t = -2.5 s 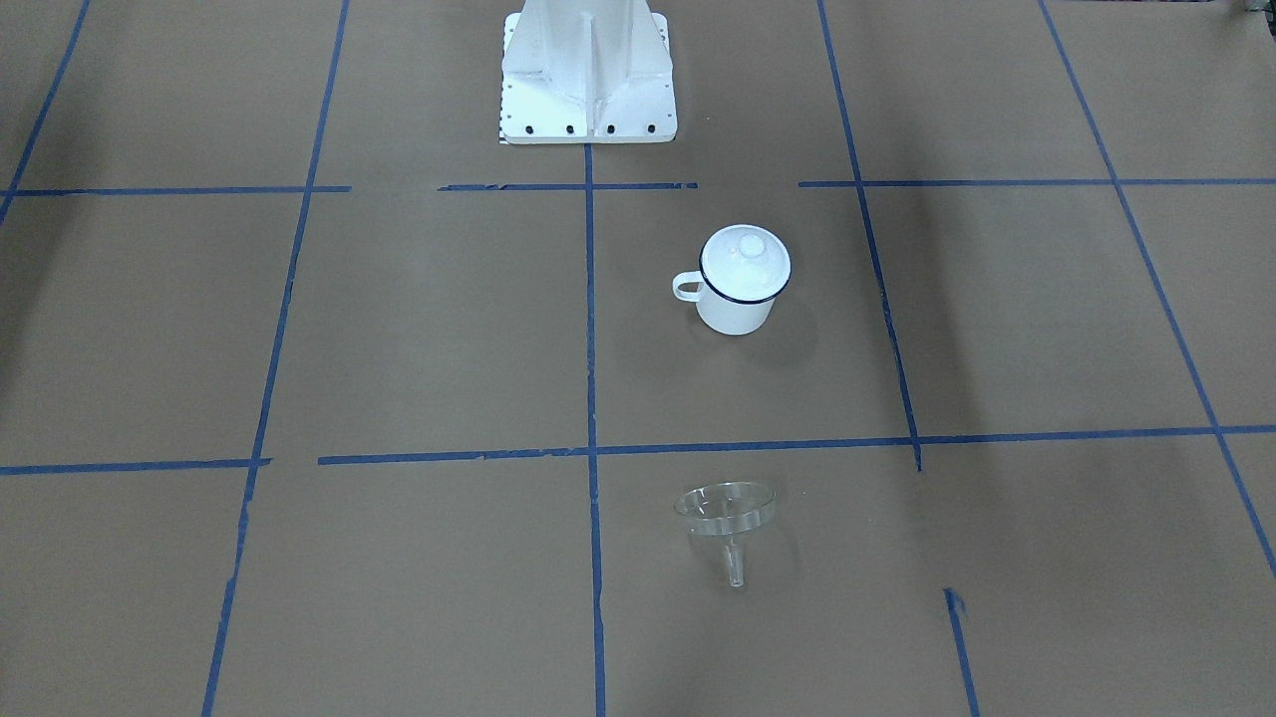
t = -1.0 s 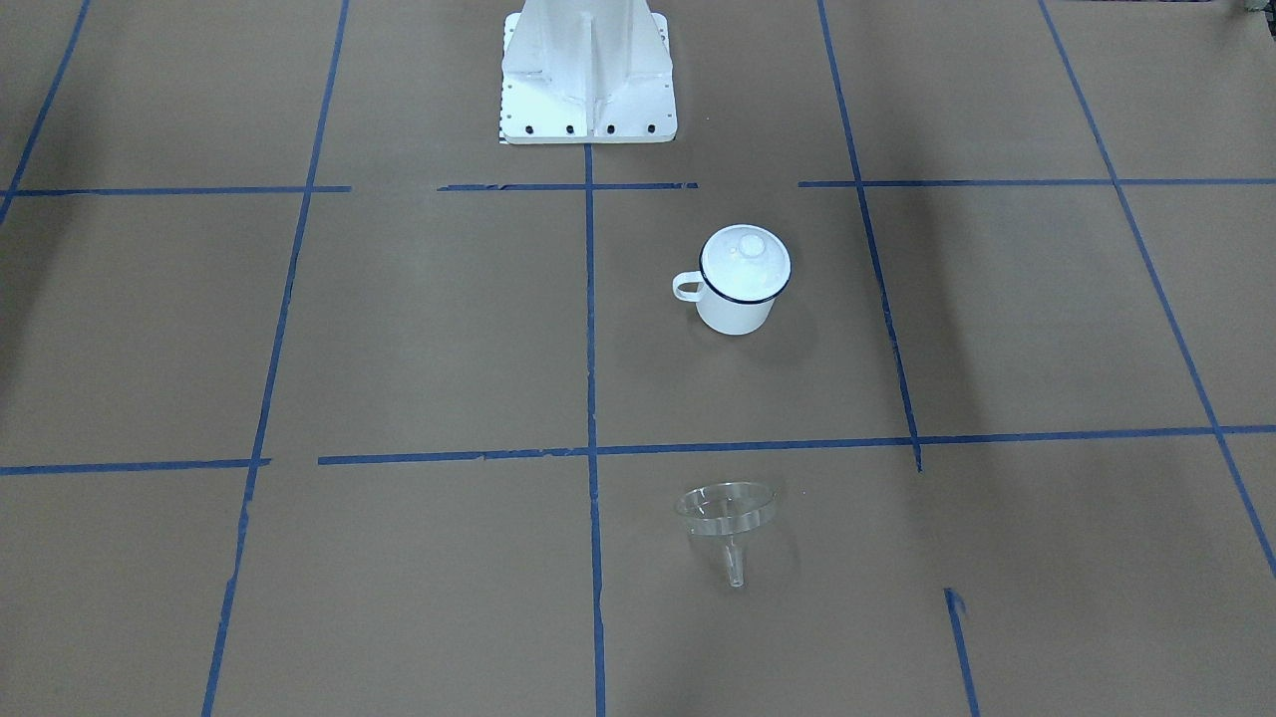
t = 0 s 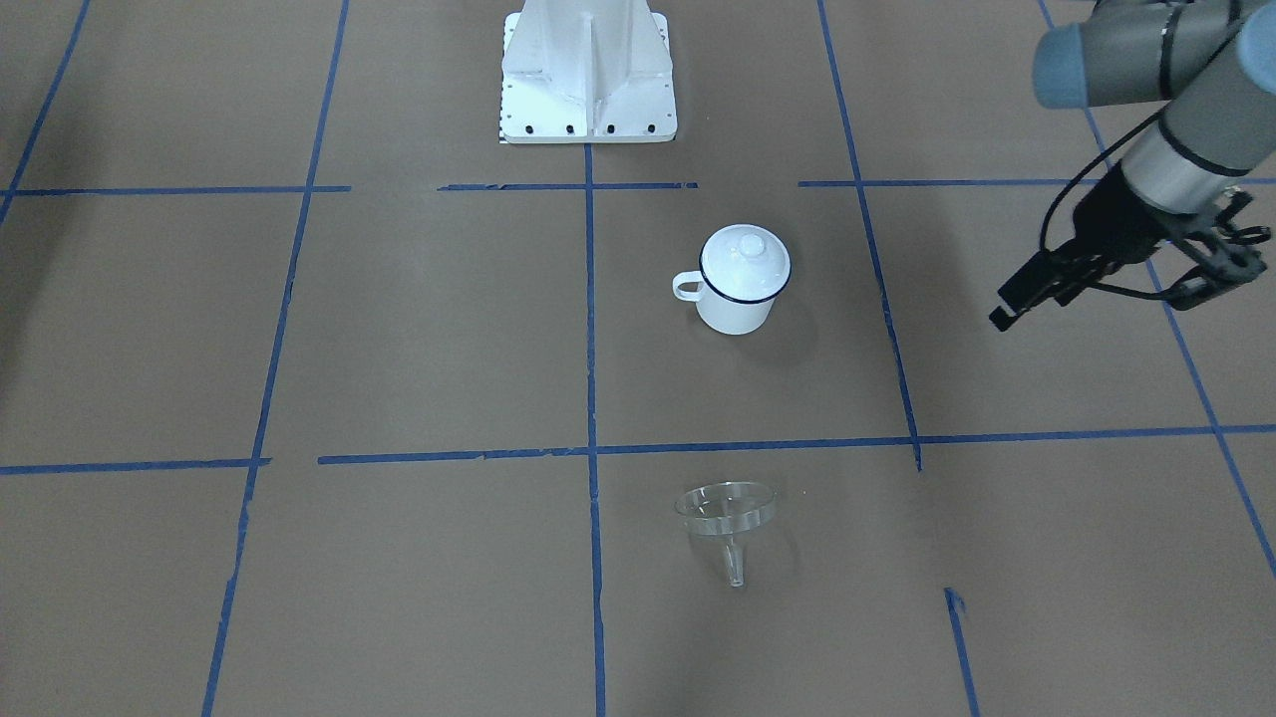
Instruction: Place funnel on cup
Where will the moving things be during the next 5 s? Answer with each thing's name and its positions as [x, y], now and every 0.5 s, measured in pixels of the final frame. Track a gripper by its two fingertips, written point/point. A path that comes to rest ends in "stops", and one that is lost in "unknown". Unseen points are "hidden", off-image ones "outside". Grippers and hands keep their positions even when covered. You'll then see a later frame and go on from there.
white round lid with knob: [746, 259] [746, 259] [746, 259] [746, 259] [779, 237] [814, 215] [840, 202] [831, 225] [827, 237] stops
robot's left gripper: [1026, 303]/[969, 327] [855, 262]/[799, 295] [788, 241]/[736, 274] [773, 239]/[728, 269] [763, 242]/[743, 255] [805, 195]/[783, 208] [861, 183]/[841, 194] [838, 212]/[820, 223] [843, 227]/[825, 237] [856, 215]/[819, 236] [883, 195]/[839, 226]

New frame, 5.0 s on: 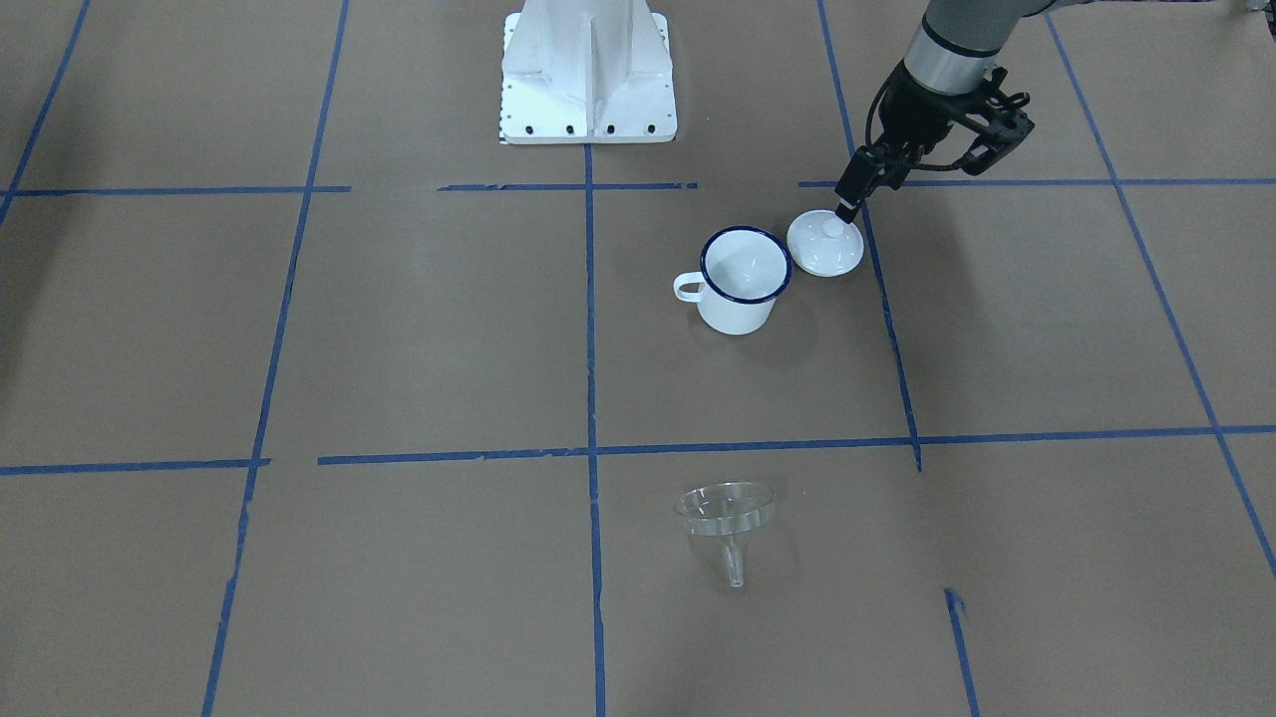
clear glass funnel: [728, 522] [728, 522] [728, 522] [728, 522] [728, 522] [728, 521] [725, 513] [722, 505] [725, 432] [736, 359] [751, 289]
robot's left gripper: [888, 192]/[843, 222] [806, 254]/[775, 296] [747, 367]/[740, 420] [741, 487]/[753, 540] [742, 506]/[757, 559] [740, 510]/[753, 559] [738, 519]/[747, 558] [732, 535]/[732, 539] [717, 490]/[717, 493] [727, 346]/[726, 349] [738, 281]/[736, 284]

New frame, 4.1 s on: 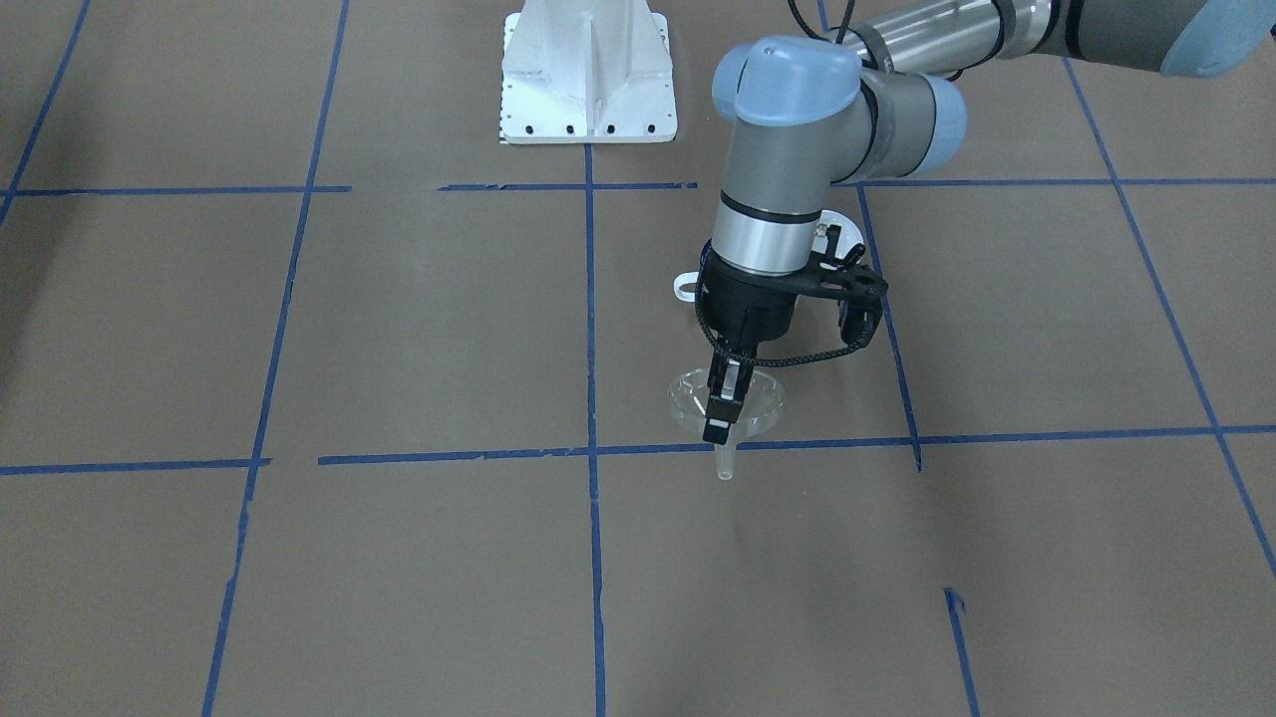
clear glass funnel: [726, 410] [740, 340] [755, 270] [758, 238] [752, 244] [749, 251] stops
robot's left gripper: [715, 452]/[714, 456] [731, 318]/[729, 321] [742, 276]/[740, 279] [730, 258]/[727, 261] [721, 258]/[718, 261] [731, 269]/[728, 272] [719, 275]/[717, 277] [715, 282]/[712, 285] [726, 275]/[702, 293] [776, 265]/[717, 300] [994, 298]/[917, 317]

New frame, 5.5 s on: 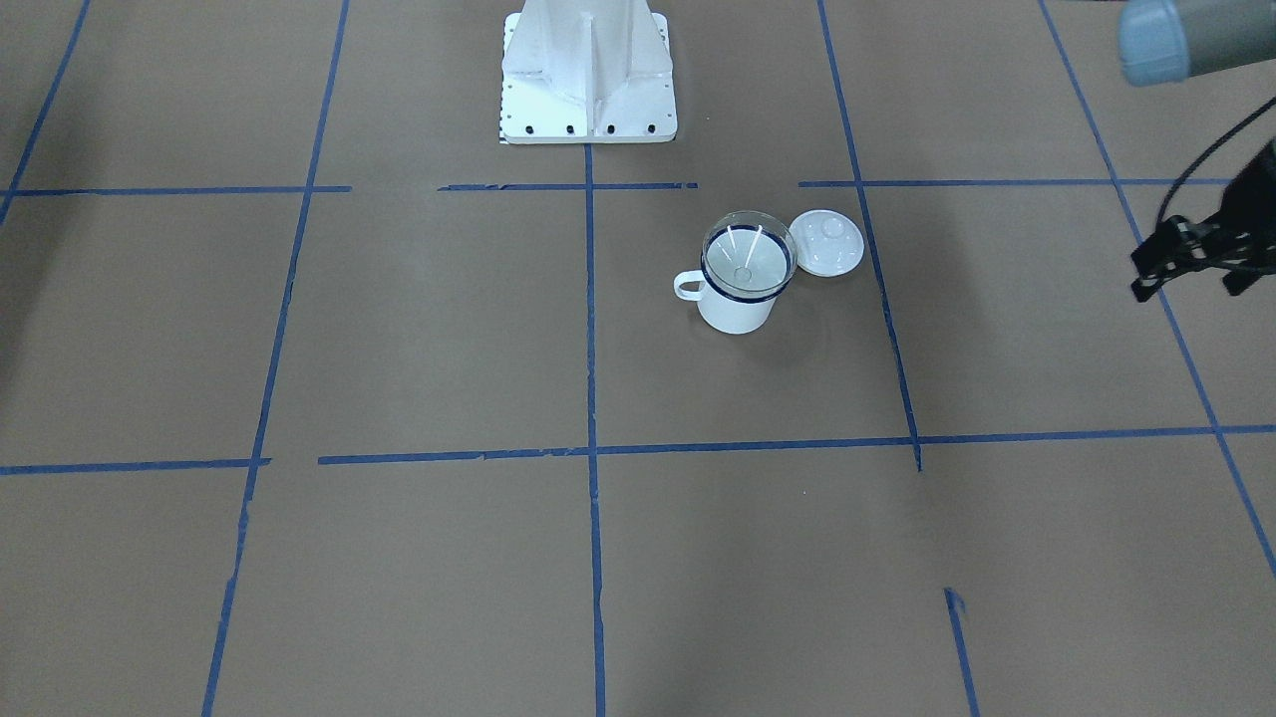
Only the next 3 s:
robot's left gripper: outside/[1203, 282] outside outside outside outside outside outside

